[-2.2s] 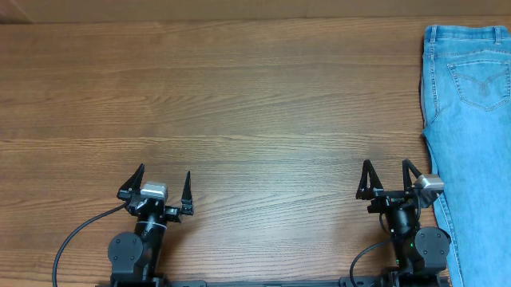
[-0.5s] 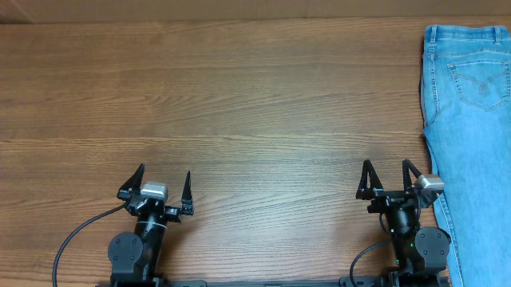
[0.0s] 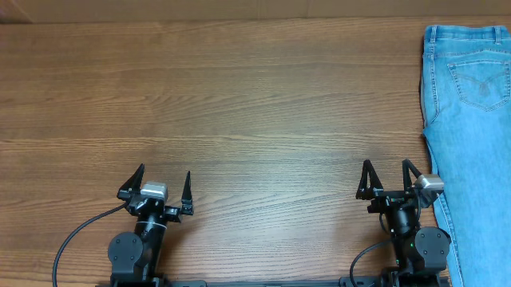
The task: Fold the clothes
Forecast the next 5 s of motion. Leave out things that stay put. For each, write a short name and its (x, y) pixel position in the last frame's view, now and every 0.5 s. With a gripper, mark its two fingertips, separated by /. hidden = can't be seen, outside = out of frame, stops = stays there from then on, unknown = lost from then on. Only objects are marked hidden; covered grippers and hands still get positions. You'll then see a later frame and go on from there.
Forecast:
robot's right gripper: (366, 161)/(403, 161) (366, 161)/(403, 161) (348, 171)/(369, 165) (342, 178)/(361, 163) (366, 95)/(403, 99) (394, 47)/(433, 57) (409, 42)/(444, 48) (416, 56)/(446, 62) (426, 60)/(448, 65) (423, 54)/(442, 60) (432, 58)/(439, 61)

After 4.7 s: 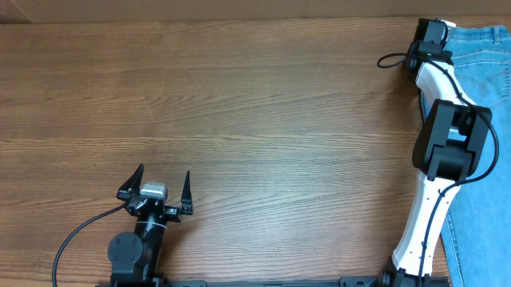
blue jeans: (473, 150) (473, 150) (446, 155) (414, 161) (382, 167) (287, 174) (267, 168) stops
robot's left gripper: (144, 166)/(188, 172) (144, 166)/(188, 172) (144, 166)/(188, 172) (144, 166)/(188, 172) (144, 166)/(188, 172) (144, 166)/(188, 172) (144, 166)/(188, 172) (144, 166)/(188, 172) (144, 166)/(188, 172) (154, 166)/(194, 172) (161, 158)/(199, 170)
robot's right gripper: (424, 55)/(442, 61) (434, 59)/(438, 61) (443, 49)/(446, 50) (411, 37)/(415, 38) (263, 51)/(266, 51) (148, 104)/(162, 101) (231, 63)/(266, 70) (317, 55)/(350, 70) (346, 51)/(379, 69) stops

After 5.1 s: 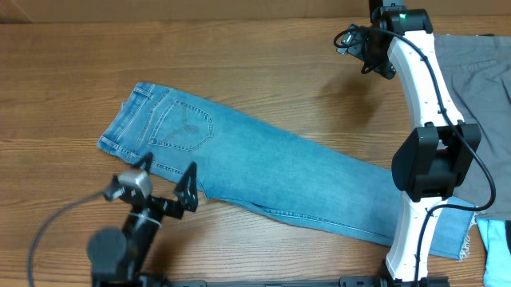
blue jeans: (267, 168) (267, 168) (267, 168) (267, 168) (263, 167) (251, 165) (213, 158) (177, 151) stops
robot's left gripper: (154, 154)/(194, 163) (126, 92)/(171, 92) (83, 97)/(122, 88) (94, 129)/(128, 118) (105, 142)/(132, 133) (112, 133)/(112, 133) (27, 177)/(31, 173) (22, 161)/(36, 152) (0, 126)/(40, 104) (18, 95)/(42, 58) (76, 87)/(102, 57)

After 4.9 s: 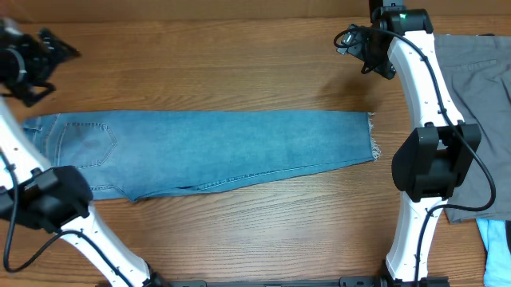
blue jeans: (177, 151) (177, 151) (177, 151) (177, 151) (177, 151) (193, 152) (216, 150) (196, 151) (185, 152) stops
robot's left gripper: (60, 86)/(84, 53) (122, 84)/(156, 65) (147, 99)/(188, 87) (150, 127)/(190, 115) (150, 125)/(190, 113) stops
robot's right gripper: (346, 51)/(379, 69) (346, 73)/(381, 87) (360, 106)/(399, 115) (350, 133)/(384, 140) (353, 139)/(357, 140) (369, 145)/(369, 145) (386, 125)/(386, 125) (314, 131)/(314, 131) (274, 136)/(274, 136) (245, 142)/(271, 143) (308, 123)/(344, 132)

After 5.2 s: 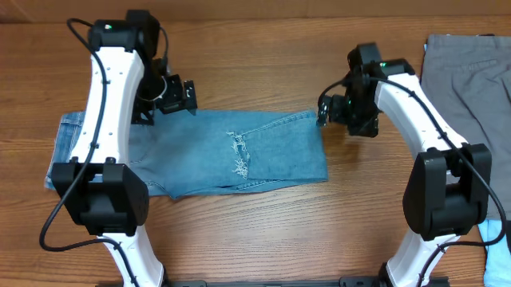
blue jeans: (185, 152) (185, 152) (194, 152) (237, 145) (236, 141) (222, 140) (218, 140) stops
robot's left gripper: (155, 123)/(195, 113) (168, 126)/(207, 118) (168, 125)/(207, 117) (168, 125)/(207, 117) (167, 124)/(207, 116) (150, 130)/(191, 121) (147, 131)/(188, 122) (147, 132)/(187, 122) (204, 126)/(204, 125) (252, 155)/(252, 155) (239, 166)/(242, 166)
robot's right gripper: (317, 125)/(352, 133) (300, 148)/(324, 154) (311, 160)/(312, 160) (373, 148)/(374, 149) (343, 127)/(344, 127) (284, 129)/(284, 129) (259, 137)/(260, 137) (239, 135)/(264, 142) (300, 128)/(300, 128) (302, 151)/(302, 151) (304, 160)/(304, 160)

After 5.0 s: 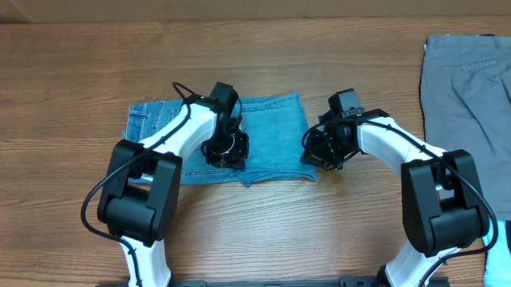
blue jeans: (217, 140) (205, 140) stops
robot's left gripper: (239, 166)/(242, 166) (209, 156)/(209, 156) (210, 115)/(212, 114) (225, 112)/(225, 112) (226, 123)/(226, 123) (149, 109)/(181, 98) (58, 130)/(95, 107) (81, 149)/(108, 126) (103, 153)/(125, 132) (134, 141)/(140, 138) (122, 136)/(123, 136)
robot's right gripper: (304, 160)/(304, 160) (315, 148)/(315, 148) (293, 109)/(293, 109) (281, 120)/(281, 120) (285, 126)/(285, 126) (310, 97)/(337, 108) (318, 107)/(354, 120) (319, 108)/(355, 120) (319, 108)/(355, 120) (318, 108)/(355, 120) (307, 119)/(338, 130)

